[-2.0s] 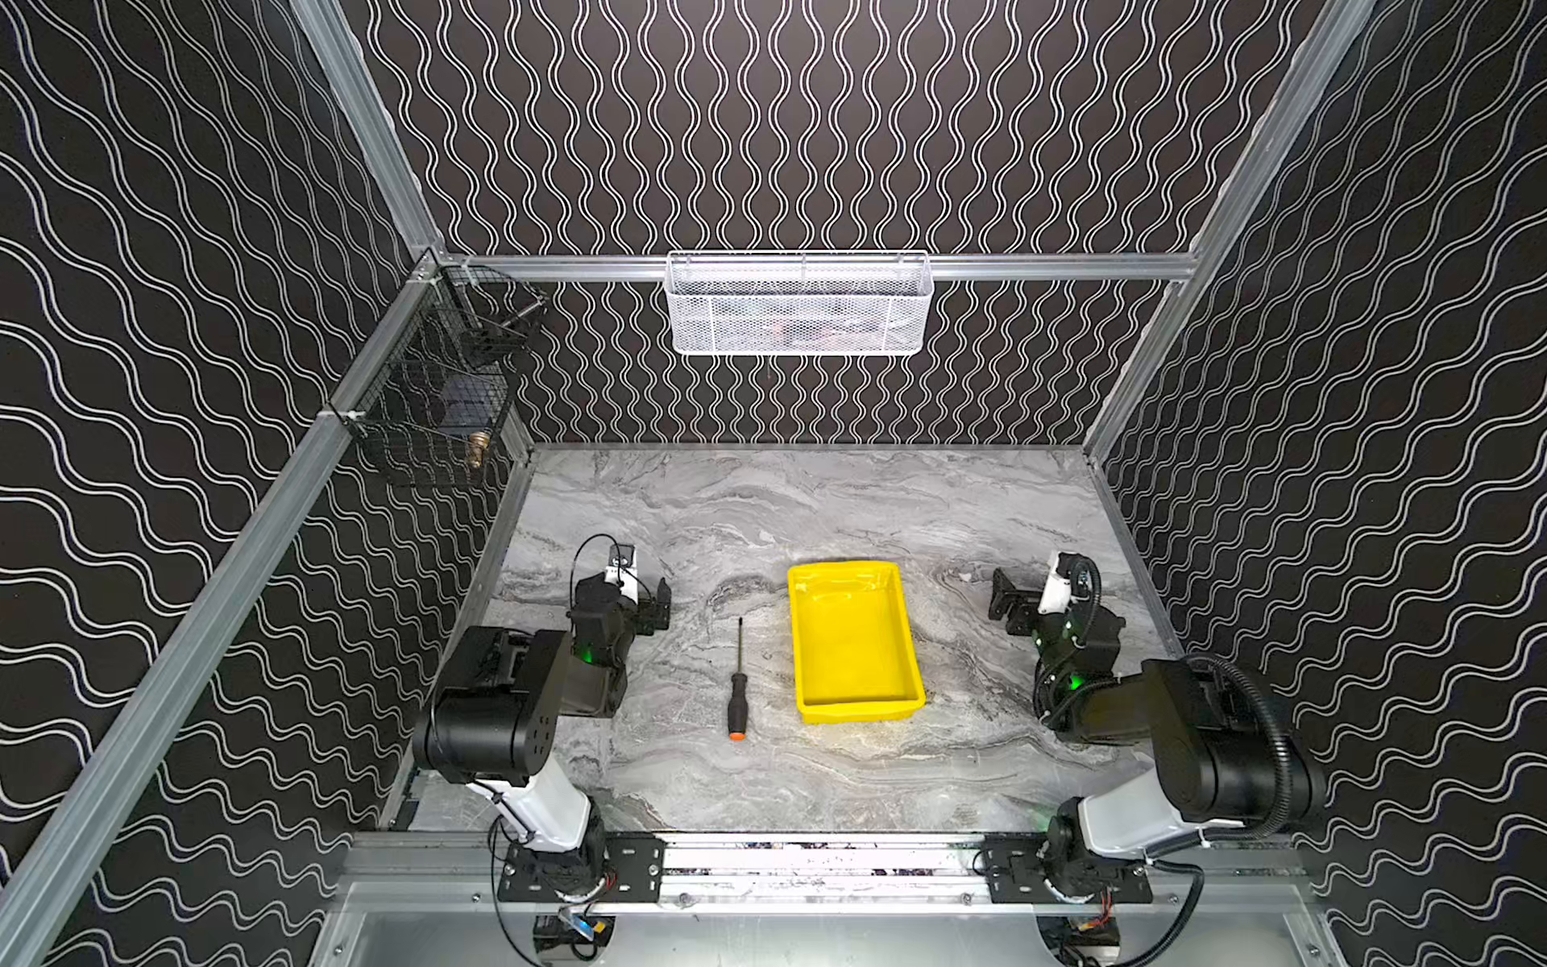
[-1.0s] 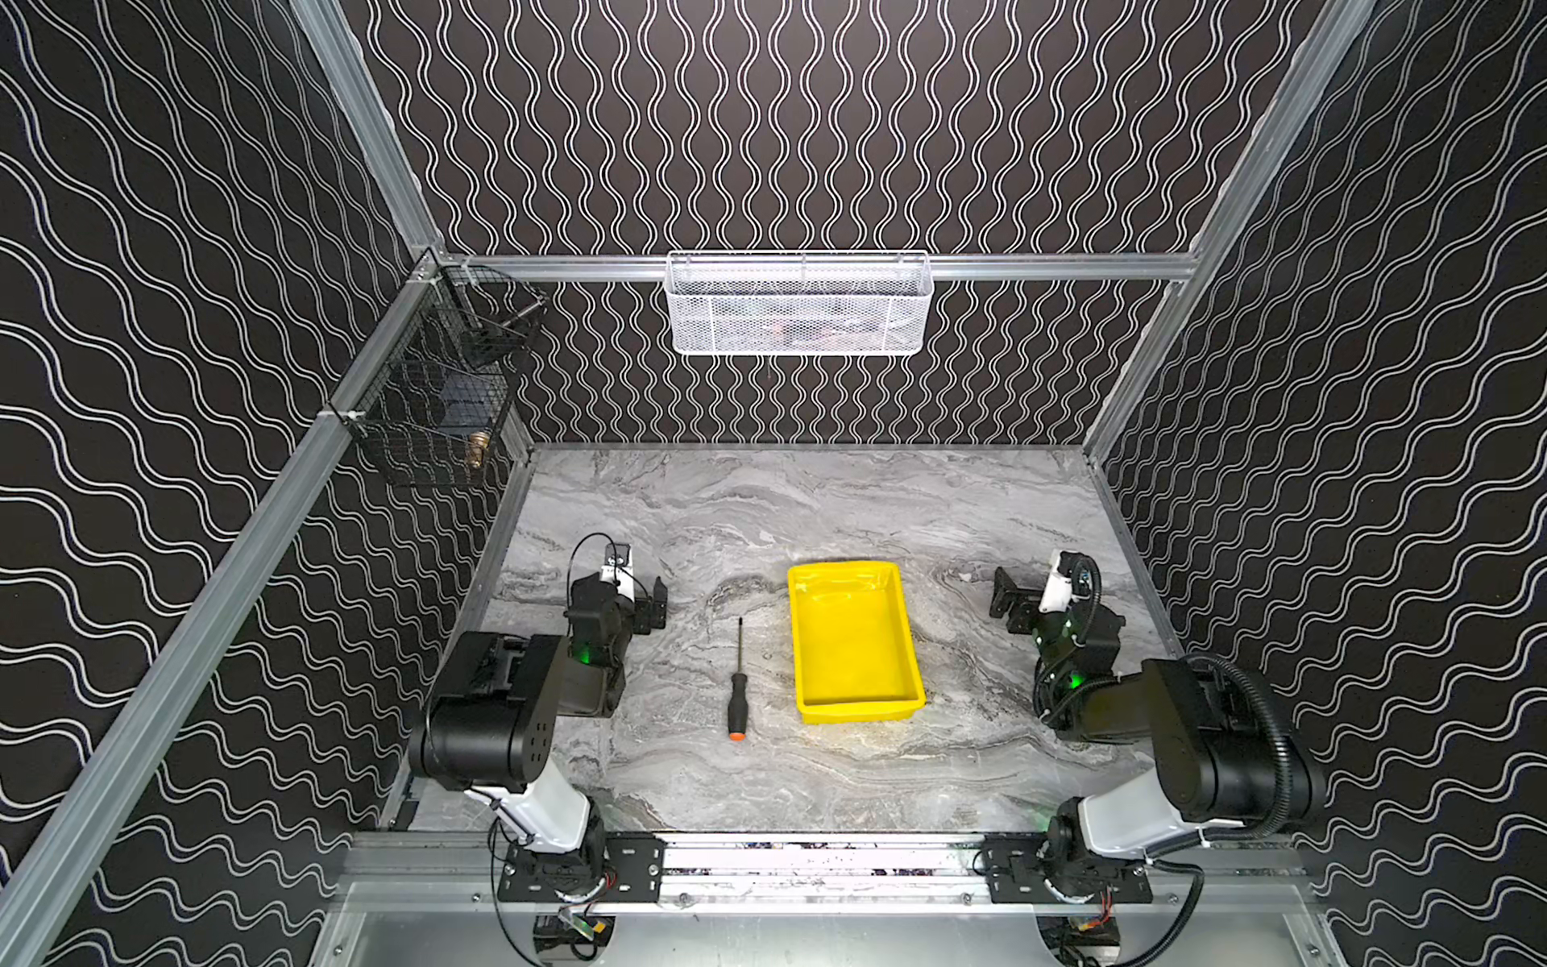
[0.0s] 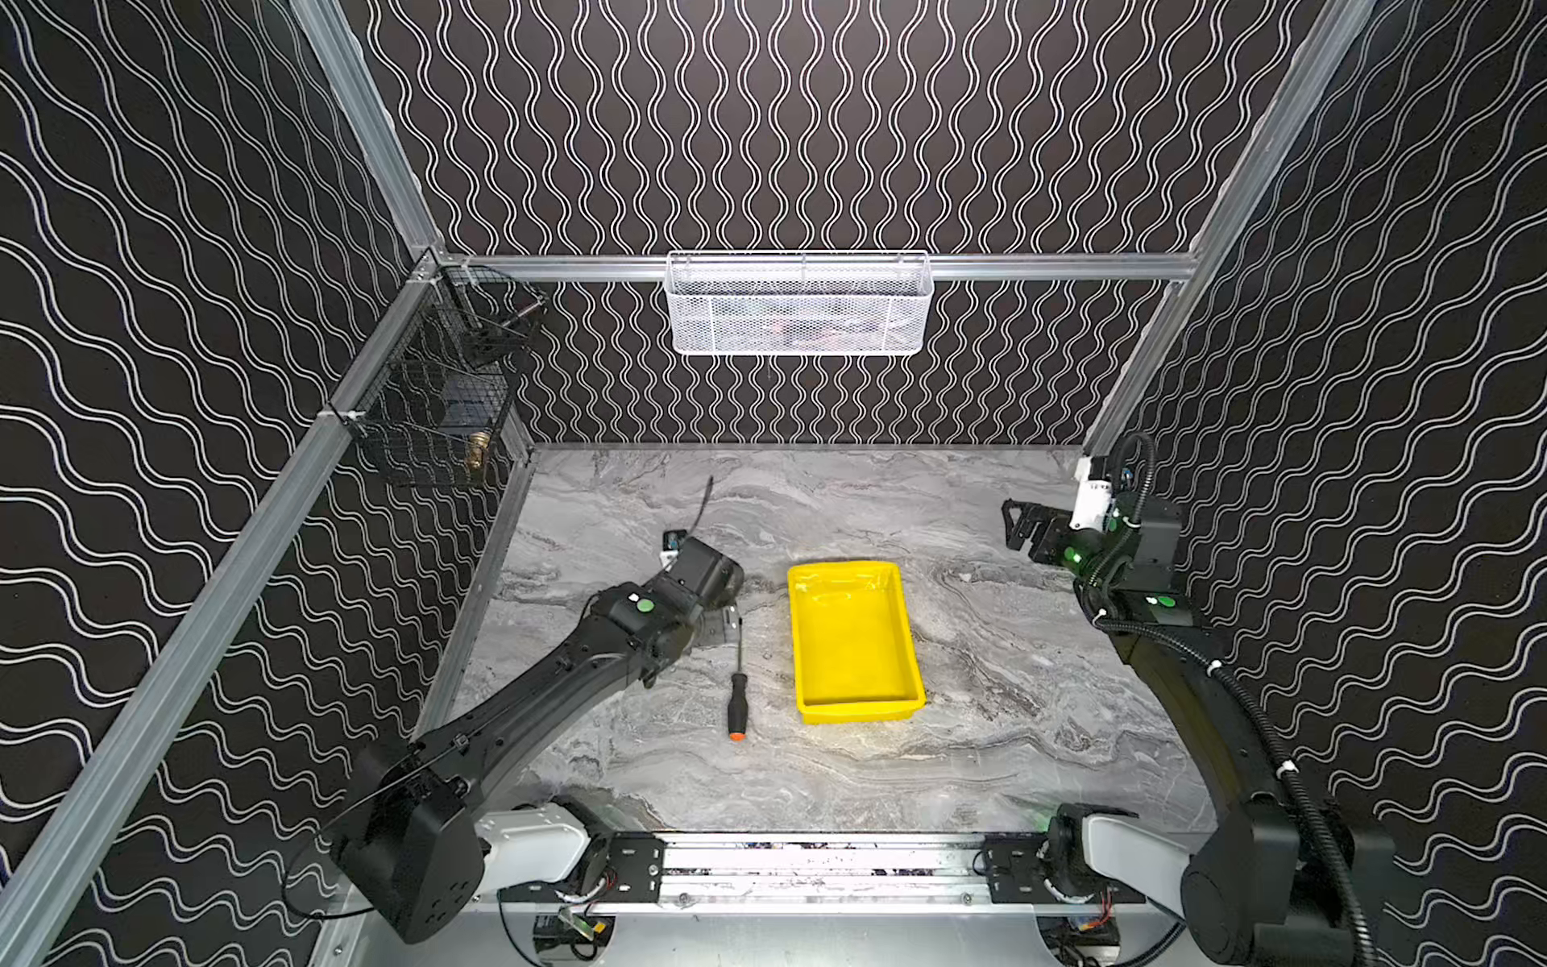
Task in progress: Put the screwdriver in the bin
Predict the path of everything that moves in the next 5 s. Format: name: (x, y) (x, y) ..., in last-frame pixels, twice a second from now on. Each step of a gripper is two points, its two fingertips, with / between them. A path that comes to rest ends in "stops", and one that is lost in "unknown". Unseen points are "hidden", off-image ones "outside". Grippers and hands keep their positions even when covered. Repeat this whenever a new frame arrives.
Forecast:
black and orange screwdriver: (737, 687) (737, 687) (737, 687) (737, 687) (737, 685) (737, 670) hidden hidden hidden hidden (848, 653)
left gripper: (665, 612)/(723, 624) (694, 700)/(755, 703) (703, 713)/(761, 717) (710, 713)/(759, 717) (727, 710)/(747, 712) (726, 693)/(745, 696) (738, 653)/(757, 658) (810, 639)/(829, 647) (827, 670)/(847, 680) (830, 667)/(854, 679) (836, 644)/(883, 664)

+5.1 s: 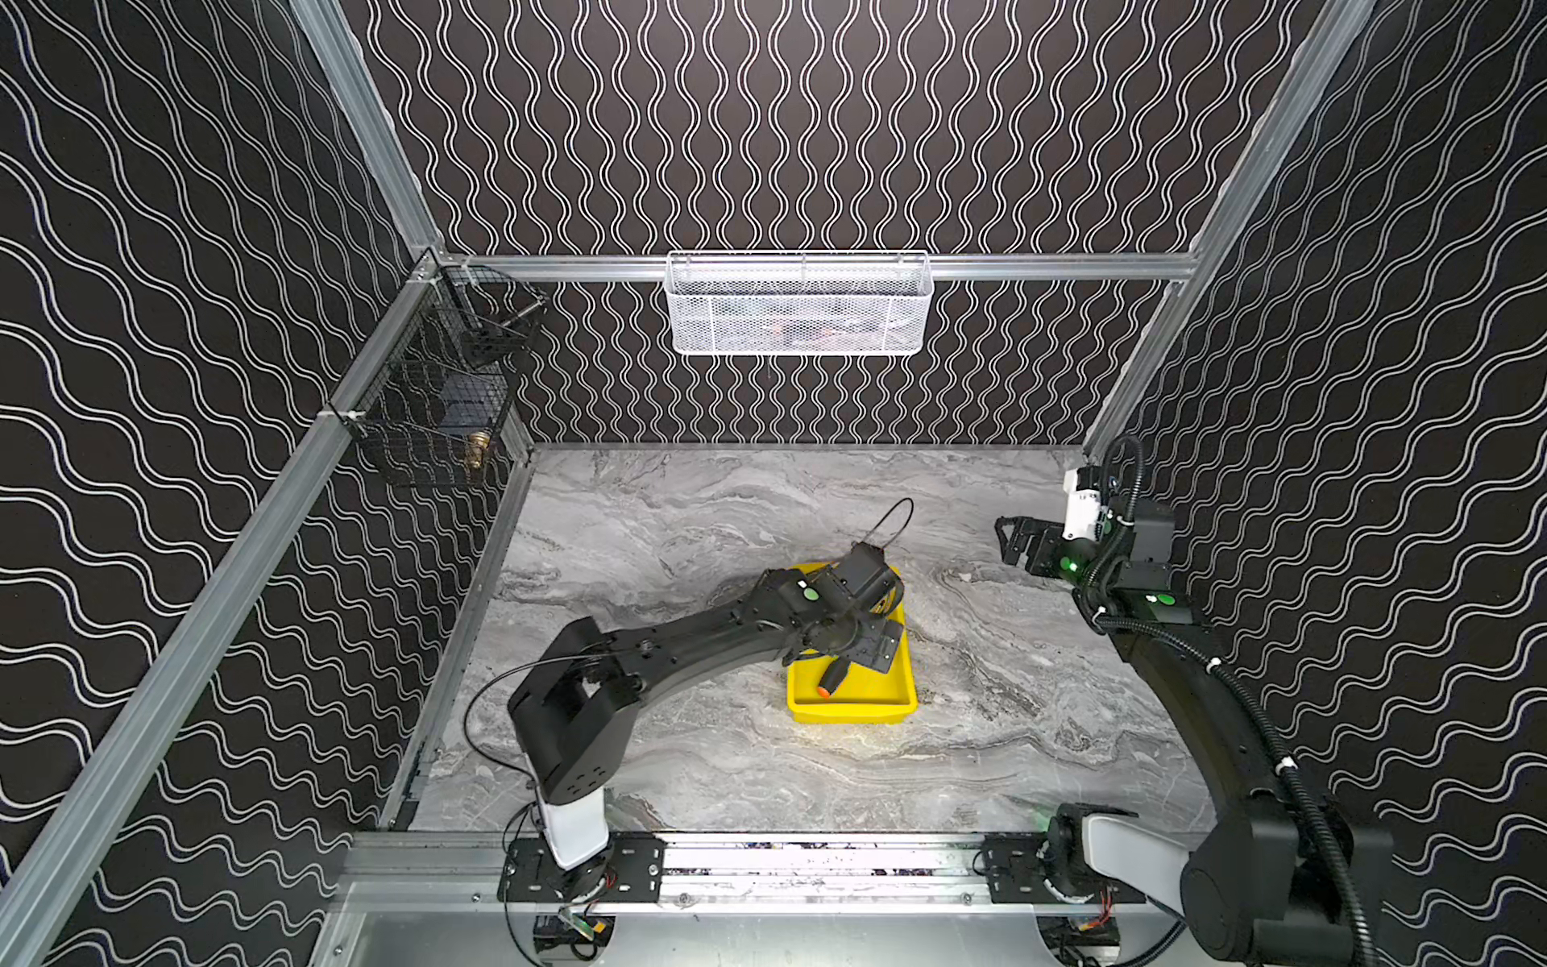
left gripper: (836, 641)/(887, 662) (736, 540)/(796, 548) (648, 509)/(716, 512) (592, 529)/(666, 530) (574, 570)/(654, 566) (580, 580)/(656, 580) (579, 587)/(651, 587) (585, 585)/(657, 585) stops
right gripper: (998, 522)/(1061, 529) (1000, 516)/(1063, 523) (1005, 510)/(1070, 521) (1018, 517)/(1083, 531) (1008, 547)/(1074, 559) (1003, 562)/(1067, 574) stops

